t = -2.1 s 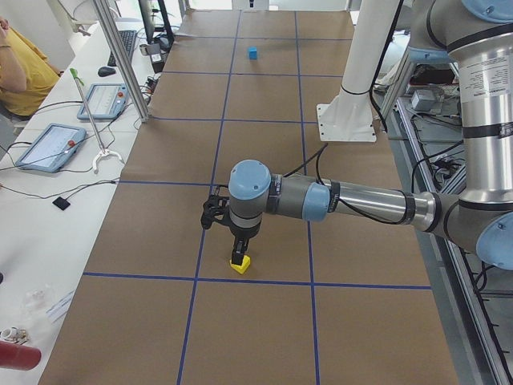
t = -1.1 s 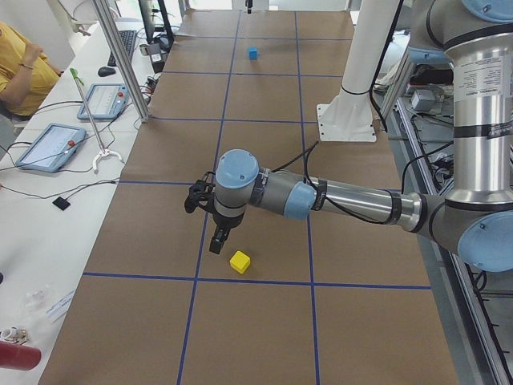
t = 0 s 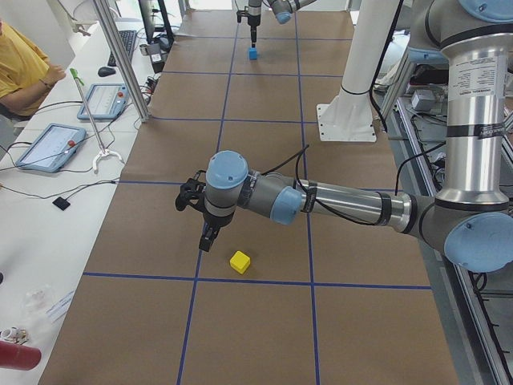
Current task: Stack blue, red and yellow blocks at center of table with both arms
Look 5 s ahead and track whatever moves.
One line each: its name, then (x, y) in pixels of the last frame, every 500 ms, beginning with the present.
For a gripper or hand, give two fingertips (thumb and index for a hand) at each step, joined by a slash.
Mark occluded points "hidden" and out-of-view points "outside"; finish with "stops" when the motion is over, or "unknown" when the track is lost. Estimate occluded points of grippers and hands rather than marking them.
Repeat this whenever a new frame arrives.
blue block: (252, 53) (252, 54) (251, 56) (238, 59) (238, 79) (238, 99) (239, 115) stops
robot's left gripper: (207, 246)/(220, 221) (207, 247)/(220, 221) (207, 247)/(220, 222) (208, 247)/(220, 222) (208, 247)/(221, 222) (208, 246)/(221, 221) (208, 247)/(221, 222) (208, 246)/(221, 222) (204, 236)/(219, 213) (214, 214)/(226, 193) (239, 201)/(246, 182)
robot's right gripper: (253, 50)/(253, 43) (255, 56)/(253, 49) (253, 58)/(252, 54) (239, 63)/(238, 58) (234, 76)/(233, 72) (234, 103)/(235, 98) (241, 119)/(242, 113) (241, 121)/(243, 113) (221, 99)/(225, 90) (212, 55)/(213, 48) (224, 29)/(222, 22)

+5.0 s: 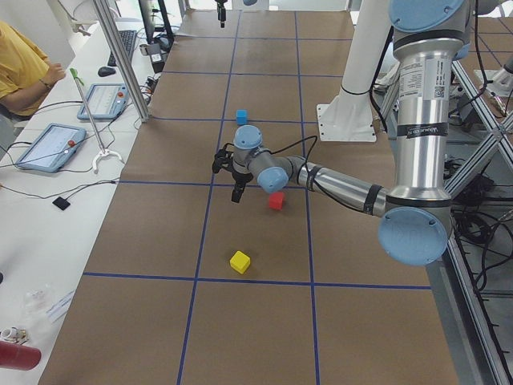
red block: (276, 201) (276, 201) (276, 201) (273, 192) (263, 156) (253, 120) (248, 108) (244, 104) (243, 105) stops
person's hand: (59, 67)/(65, 74) (59, 67)/(65, 74) (59, 67)/(65, 74) (54, 62)/(59, 68) (33, 45)/(33, 44) (11, 28)/(8, 20) (8, 23)/(2, 14) stops
robot's left gripper: (236, 201)/(244, 183) (259, 199)/(265, 181) (267, 205)/(274, 189) (272, 205)/(276, 195) (267, 175)/(270, 166) (250, 127)/(251, 119) (243, 106)/(242, 99) (242, 109)/(242, 102) (238, 110)/(239, 104) stops
robot's right gripper: (223, 30)/(220, 23) (235, 24)/(231, 17) (236, 24)/(232, 17) (236, 24)/(232, 18) (237, 24)/(234, 17) (238, 21)/(236, 14) stops

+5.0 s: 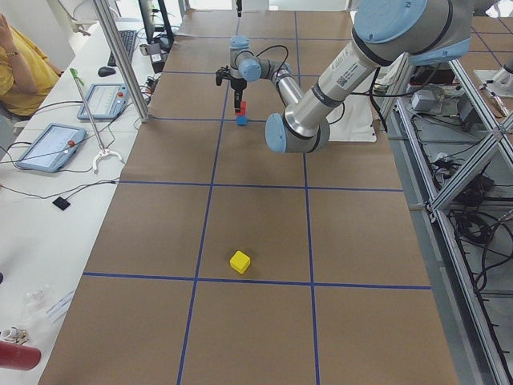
yellow block: (240, 261) (240, 261) (240, 261) (240, 261) (240, 261) (240, 261) (240, 261) (240, 262) (235, 249) (226, 224) (218, 196)
robot's left gripper: (238, 113)/(239, 107) (238, 113)/(239, 107) (237, 115)/(239, 105) (233, 114)/(235, 101) (220, 148)/(228, 134) (216, 215)/(230, 198) (234, 265)/(250, 247) (238, 271)/(253, 252) (233, 268)/(246, 250) (232, 254)/(240, 243) (212, 200)/(217, 188)

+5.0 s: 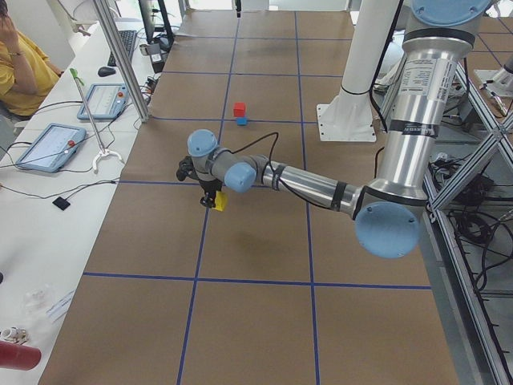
yellow block: (218, 201) (216, 142) (226, 120) (238, 102) stops
person's hand: (10, 24)/(4, 15) (8, 23)/(2, 15) (8, 24)/(2, 15) (8, 25)/(2, 16) (9, 26)/(4, 18) (11, 28)/(5, 20) (13, 29)/(7, 22) (19, 32)/(19, 25) (22, 34)/(24, 26) (24, 34)/(26, 26) (31, 34)/(32, 27)
robot's left gripper: (213, 205)/(218, 194) (212, 147)/(214, 137) (229, 108)/(229, 100) (238, 101)/(238, 94) (240, 104)/(241, 97) (239, 105)/(240, 98) (238, 105)/(239, 99) (238, 105)/(240, 99) (238, 106)/(240, 97) (230, 107)/(233, 95) (217, 143)/(226, 127)

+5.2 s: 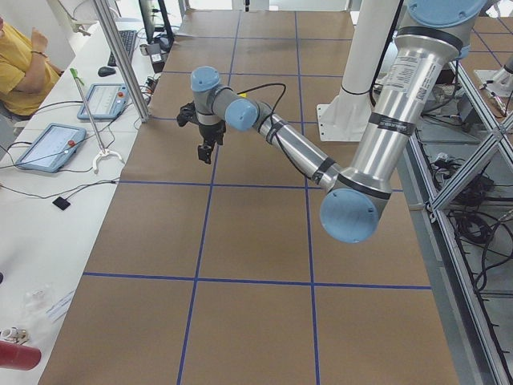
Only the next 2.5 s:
person's hand: (34, 34)/(34, 28) (25, 28)/(24, 21) (16, 23)/(13, 14) (13, 22)/(11, 13) (15, 26)/(15, 18) (18, 30)/(20, 23)
robot's left gripper: (208, 165)/(220, 147) (213, 224)/(225, 202) (230, 271)/(237, 244) (240, 282)/(245, 253) (234, 275)/(241, 246) (235, 275)/(242, 246)
robot's right gripper: (248, 14)/(246, 7) (256, 5)/outside (255, 4)/outside (254, 5)/outside stops

